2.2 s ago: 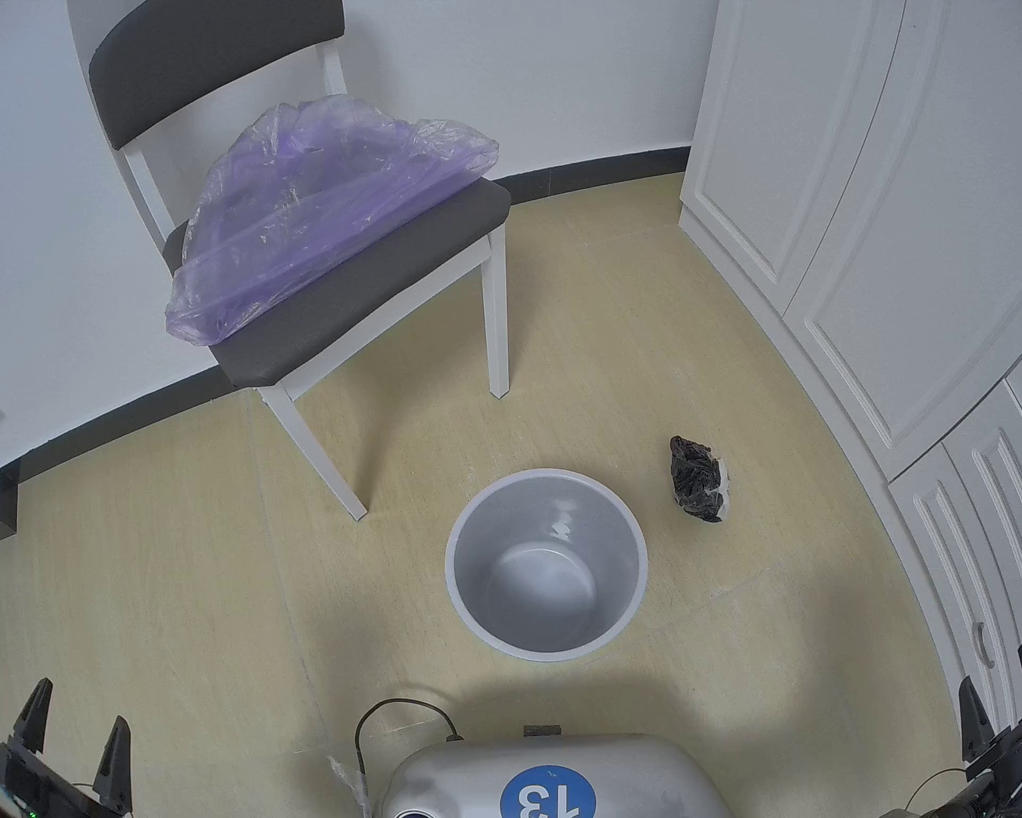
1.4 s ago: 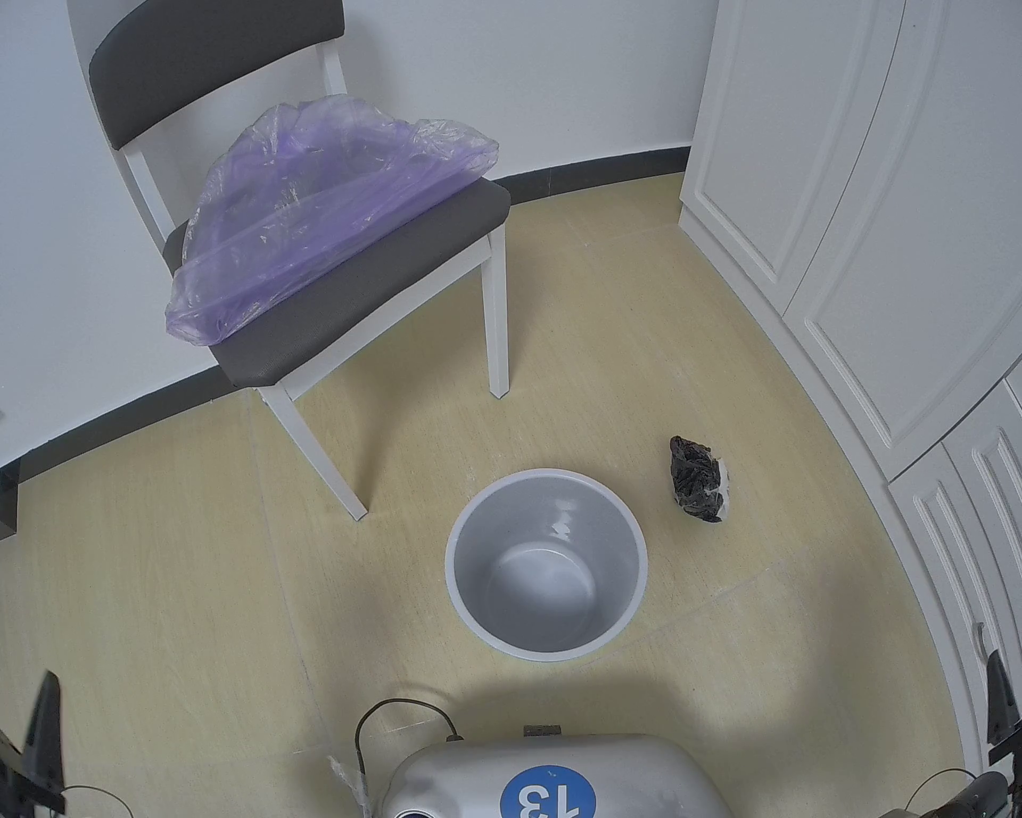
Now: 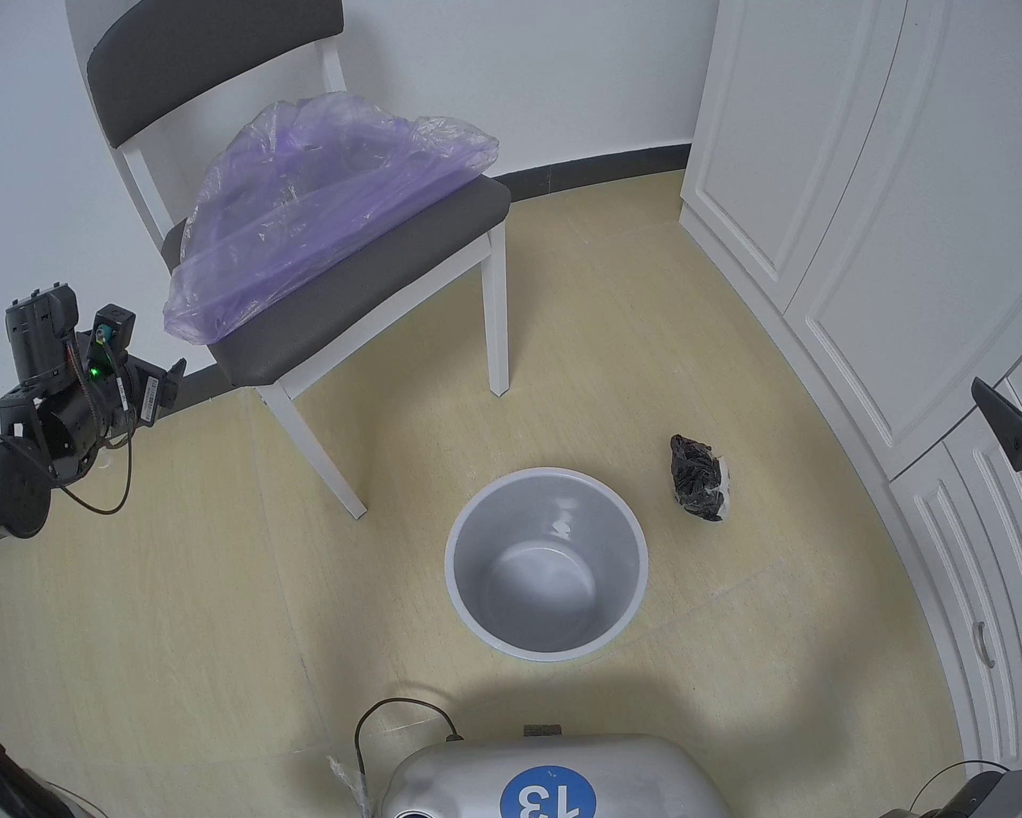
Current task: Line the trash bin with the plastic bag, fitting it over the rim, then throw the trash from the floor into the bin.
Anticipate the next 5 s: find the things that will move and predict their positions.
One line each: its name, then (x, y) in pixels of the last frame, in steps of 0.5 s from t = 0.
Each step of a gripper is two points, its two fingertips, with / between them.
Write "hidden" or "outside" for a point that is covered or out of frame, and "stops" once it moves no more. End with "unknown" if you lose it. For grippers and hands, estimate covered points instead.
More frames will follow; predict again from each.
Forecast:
purple plastic bag: (313, 204) (313, 204) (313, 204) (310, 204) (305, 203) (307, 198) (321, 190) (336, 169) (358, 159) (382, 152) (401, 166)
robot's left gripper: (113, 333)/(183, 365) (126, 309)/(197, 334) (133, 298)/(203, 319) (144, 290)/(200, 305) (159, 286)/(162, 287) (163, 257)/(166, 257) (190, 204)/(195, 205) (220, 124)/(225, 125) (285, 49)/(291, 49) (348, 40)/(354, 40) (364, 41)/(372, 41)
robot's right gripper: (981, 382)/outside (981, 377)/outside (985, 369)/outside (989, 364)/outside (991, 362)/outside (984, 358)/outside (925, 322)/(980, 346) (807, 302)/(882, 325) (754, 308)/(835, 334) (738, 319)/(818, 347) (730, 323)/(808, 354)

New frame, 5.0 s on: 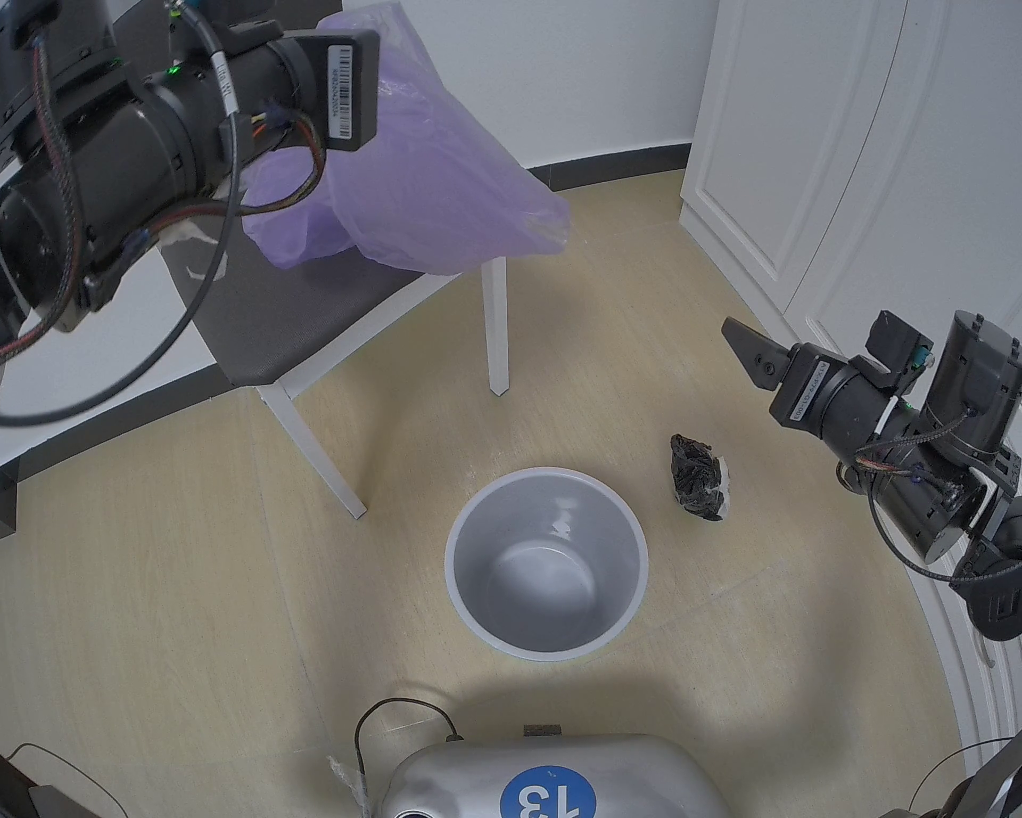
purple plastic bag: (401, 166) (426, 181) (439, 217) (448, 247) (441, 260) (426, 259) (420, 255) (437, 254) stops
robot's left gripper: (364, 41)/(372, 41) (383, 28)/(390, 28) (384, 20)/(393, 20) (366, 22)/(374, 23) (357, 15)/(365, 15) (358, 13)/(367, 13) (366, 12)/(375, 12) (374, 5)/(383, 5) (379, 3)/(388, 3) outside outside
robot's right gripper: (730, 323)/(808, 354) (702, 342)/(780, 373) (652, 431)/(737, 442) (648, 452)/(731, 459) (678, 433)/(754, 442) (675, 436)/(752, 445) (638, 462)/(718, 465) (653, 450)/(729, 458) (665, 433)/(735, 445) (628, 433)/(686, 459) (616, 455)/(661, 480)

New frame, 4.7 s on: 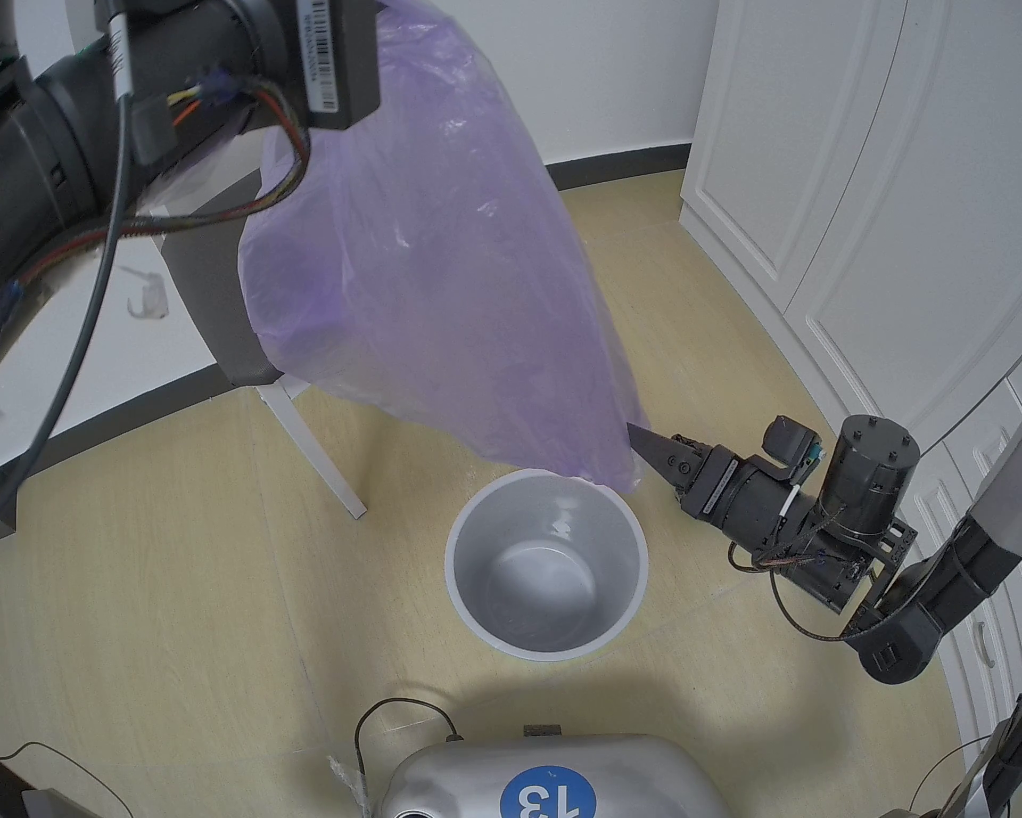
purple plastic bag: (436, 256) (442, 256) (447, 252) (444, 254) (447, 259) (458, 267) (469, 275) (482, 302) (498, 358) (512, 408) (516, 435)
robot's left gripper: outside outside outside outside outside outside outside (373, 74)/(381, 75) (288, 219)/(294, 223) (248, 314)/(253, 318) (228, 389)/(233, 393)
robot's right gripper: (626, 426)/(674, 456) (611, 471)/(658, 493) (605, 475)/(652, 497) (596, 475)/(642, 499) (581, 483)/(631, 508) (579, 492)/(630, 515) (615, 487)/(617, 488) (684, 473)/(687, 472) (772, 418)/(775, 418) (802, 429)/(805, 429) (829, 414)/(832, 413)

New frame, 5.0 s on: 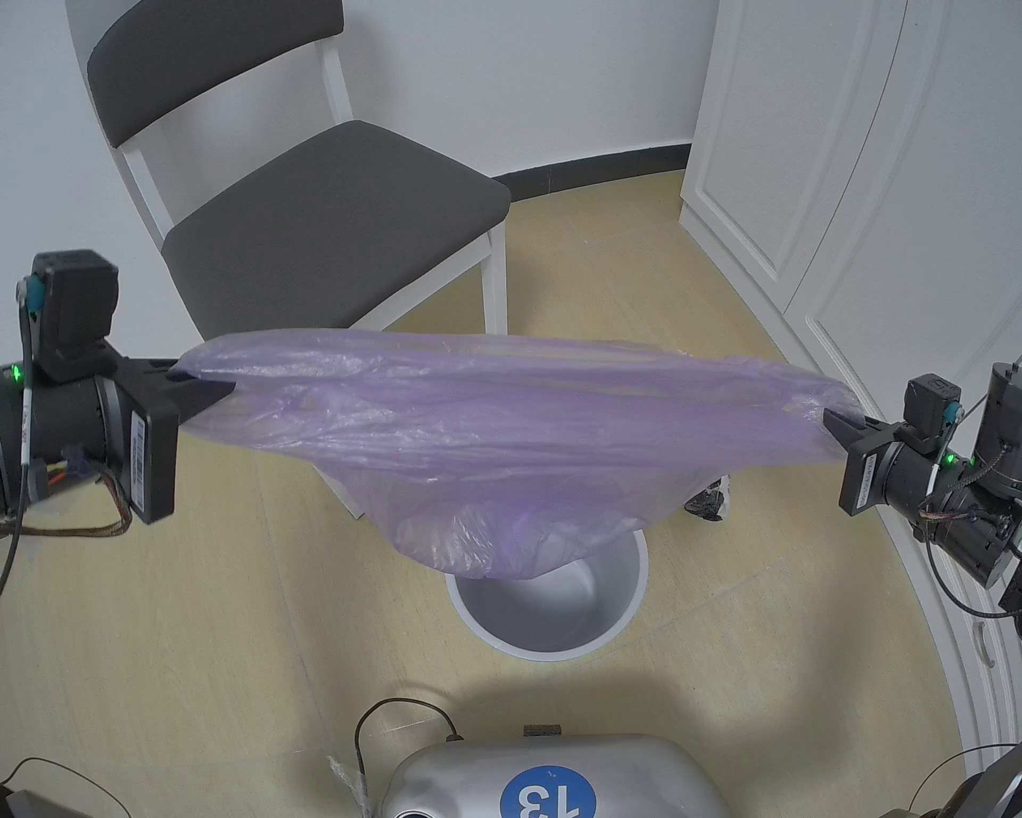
purple plastic bag: (516, 435) (513, 500) (517, 537) (524, 548) (545, 561) (551, 573) (561, 567) (578, 572) (585, 575) (570, 573) (552, 571)
robot's left gripper: (228, 389)/(233, 393) (229, 470)/(234, 474) (325, 470)/(331, 475) (429, 524)/(435, 528) (449, 505)/(454, 508) (477, 521)/(482, 523) (471, 502)/(476, 503) (512, 488)/(516, 489) (518, 487)/(522, 488) (507, 489)/(510, 490) (398, 521)/(401, 521)
robot's right gripper: (829, 414)/(832, 413) (803, 460)/(807, 459) (726, 432)/(730, 430) (617, 457)/(622, 454) (619, 474)/(623, 471) (612, 489)/(616, 487) (640, 485)/(643, 483) (667, 501)/(671, 499) (669, 508)/(673, 506) (663, 522)/(666, 520) (686, 507)/(689, 505)

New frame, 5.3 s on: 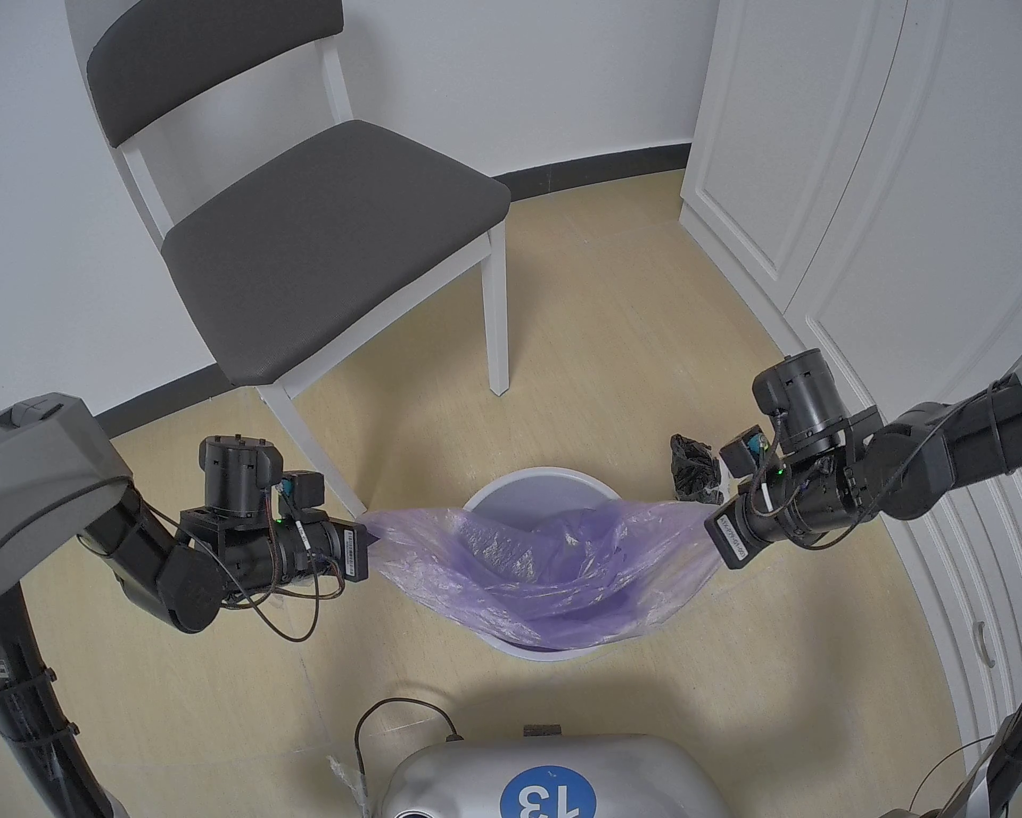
purple plastic bag: (543, 570) (547, 576) (549, 577) (549, 577) (553, 587) (554, 591) (556, 596) (557, 599) (555, 597) (549, 590) (544, 590)
robot's left gripper: (378, 535)/(381, 535) (396, 528)/(400, 529) (411, 505)/(414, 506) (403, 540)/(406, 541) (388, 568)/(391, 569) (410, 563)/(413, 564) (410, 564)/(413, 565) (414, 613)/(417, 614) (413, 566)/(416, 567) (407, 565)/(410, 566) (402, 553)/(404, 554)
robot's right gripper: (722, 526)/(725, 523) (725, 542)/(728, 539) (668, 499)/(671, 497) (714, 543)/(717, 540) (744, 563)/(746, 560) (713, 555)/(716, 552) (712, 530)/(715, 527) (721, 571)/(723, 569) (715, 536)/(718, 534) (721, 564)/(723, 561) (708, 564)/(711, 561)

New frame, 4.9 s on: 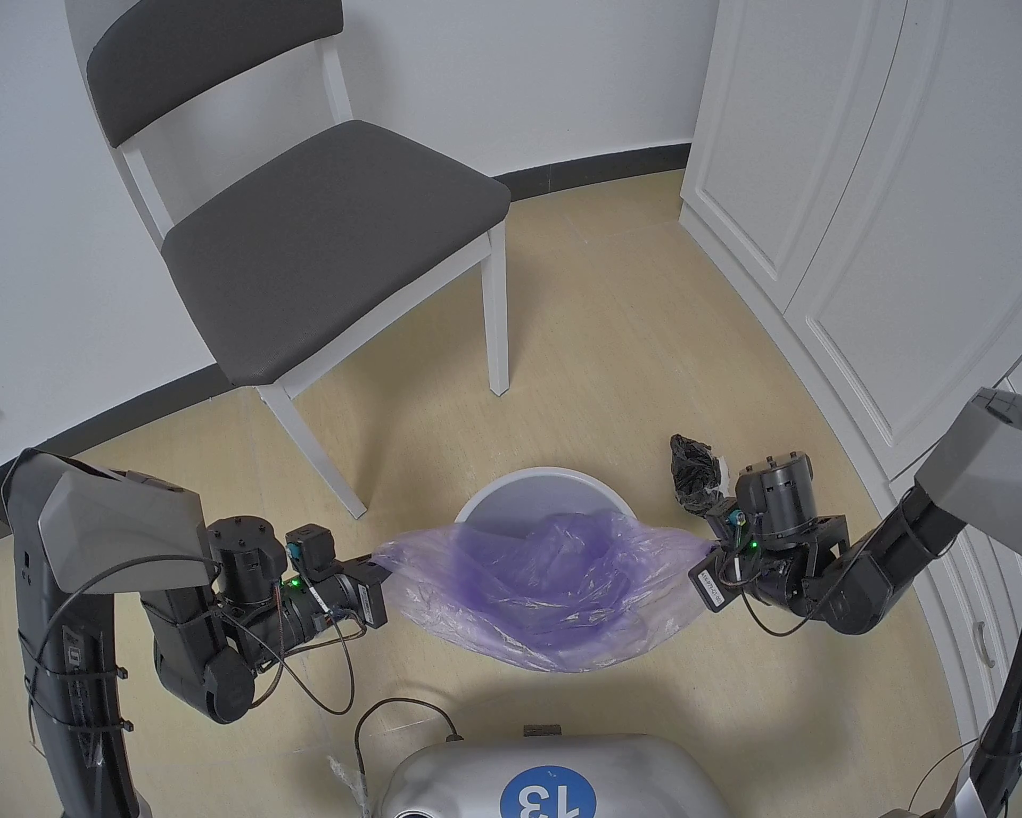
robot's left gripper: (401, 555)/(404, 557) (392, 548)/(395, 550) (404, 574)/(407, 576) (414, 557)/(417, 558) (419, 557)/(422, 559) (424, 564)/(427, 566) (416, 562)/(419, 564) (415, 563)/(418, 565) (414, 565)/(417, 566) (405, 563)/(408, 565) (369, 554)/(433, 582)
robot's right gripper: (708, 552)/(710, 550) (725, 594)/(728, 591) (725, 601)/(728, 598) (710, 597)/(713, 594) (703, 615)/(746, 569) (671, 574)/(733, 509) (613, 536)/(678, 467) (706, 584)/(760, 516) (625, 587)/(691, 506) (507, 593)/(575, 526) (489, 588)/(556, 540)

